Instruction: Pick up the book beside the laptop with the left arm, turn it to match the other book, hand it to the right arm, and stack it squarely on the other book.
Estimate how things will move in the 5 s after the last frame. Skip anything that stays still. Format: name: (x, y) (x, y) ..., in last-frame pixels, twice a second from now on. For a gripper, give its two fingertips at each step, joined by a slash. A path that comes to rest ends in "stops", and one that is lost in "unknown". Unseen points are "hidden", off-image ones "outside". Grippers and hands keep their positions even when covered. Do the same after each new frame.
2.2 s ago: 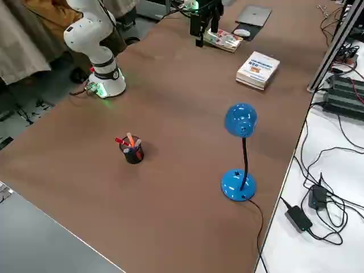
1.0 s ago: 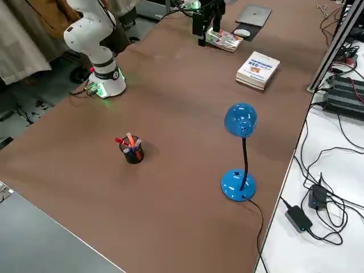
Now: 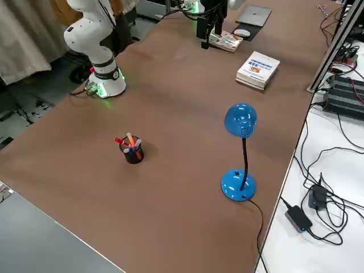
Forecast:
colorful green and orange book: (224, 40) (224, 40) (224, 40) (224, 40) (224, 40) (227, 39) (233, 39) (240, 38) (246, 33) (252, 25) (258, 16)
robot's left gripper: outside (227, 10)/(229, 13) (222, 23)/(224, 27) (219, 26)/(220, 30) (219, 28)/(220, 32) (222, 31)/(222, 34) (224, 32)/(224, 33) (237, 26)/(238, 27) (251, 17)/(251, 18) (262, 8)/(263, 9) outside
robot's right gripper: (206, 47)/(218, 34) (204, 49)/(216, 36) (204, 50)/(216, 37) (205, 50)/(217, 38) (204, 52)/(216, 39) (202, 54)/(214, 41) (201, 57)/(214, 44) (201, 57)/(214, 44) (209, 48)/(218, 35) (227, 41)/(232, 28) (233, 37)/(237, 25)

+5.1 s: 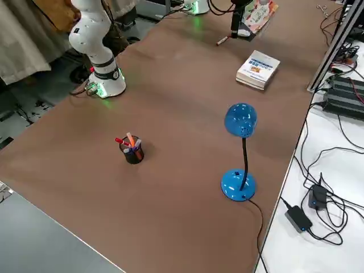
colorful green and orange book: (259, 15) (259, 25) (259, 36) (258, 46) (261, 51) (264, 56) (264, 59) (261, 60) (258, 62) stops
robot's left gripper: outside (275, 3)/(276, 5) (273, 17)/(274, 19) (267, 29)/(268, 31) (268, 38)/(269, 39) (273, 43)/(274, 44) (274, 45)/(276, 46) (271, 48)/(273, 49) stops
robot's right gripper: (234, 37)/(238, 26) (245, 48)/(249, 36) (247, 55)/(251, 43) stops

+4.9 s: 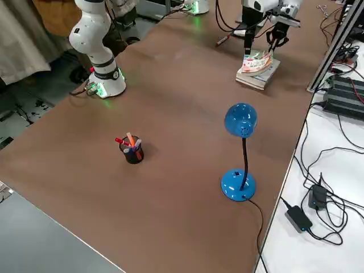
robot's left gripper: (271, 51)/(273, 51) (270, 50)/(274, 52) (269, 47)/(279, 50) (280, 27)/(289, 30) outside/(294, 0) outside outside outside outside outside outside
robot's right gripper: (248, 53)/(251, 41) (248, 54)/(251, 42) (248, 54)/(251, 42) (252, 47)/(256, 40) (268, 47)/(268, 47) (277, 59)/(277, 59) (276, 67)/(276, 67) (270, 57)/(270, 57) (267, 61)/(268, 60) (267, 61)/(268, 61) (270, 66)/(271, 65)

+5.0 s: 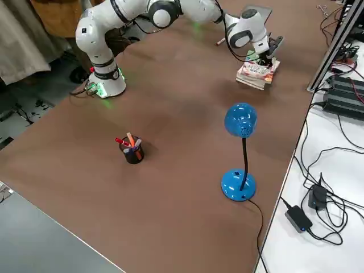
robot's right gripper: (270, 66)/(271, 65) (272, 67)/(272, 67) (272, 66)/(273, 65) (275, 60)/(276, 60) (269, 71)/(269, 71) (255, 73)/(256, 73) (252, 72)/(252, 72) (250, 71)/(250, 70) (249, 69)/(249, 69) (256, 59)/(256, 59) (262, 53)/(262, 52)

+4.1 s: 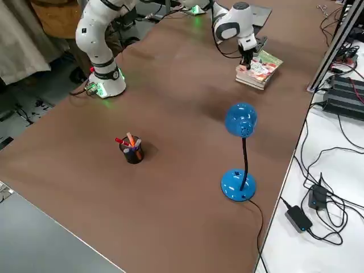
robot's right gripper: (249, 68)/(249, 68) (259, 55)/(259, 55) (263, 53)/(263, 53) (265, 54)/(265, 54) (263, 54)/(263, 54) (262, 54)/(263, 54) (262, 54)/(262, 54) stops

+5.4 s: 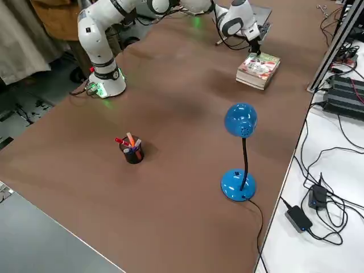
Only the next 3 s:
robot's right gripper: (259, 54)/(259, 53) (261, 49)/(261, 49) (266, 48)/(268, 46) (260, 54)/(268, 43) (246, 48)/(254, 35) (218, 31)/(230, 18) (209, 38)/(222, 26)

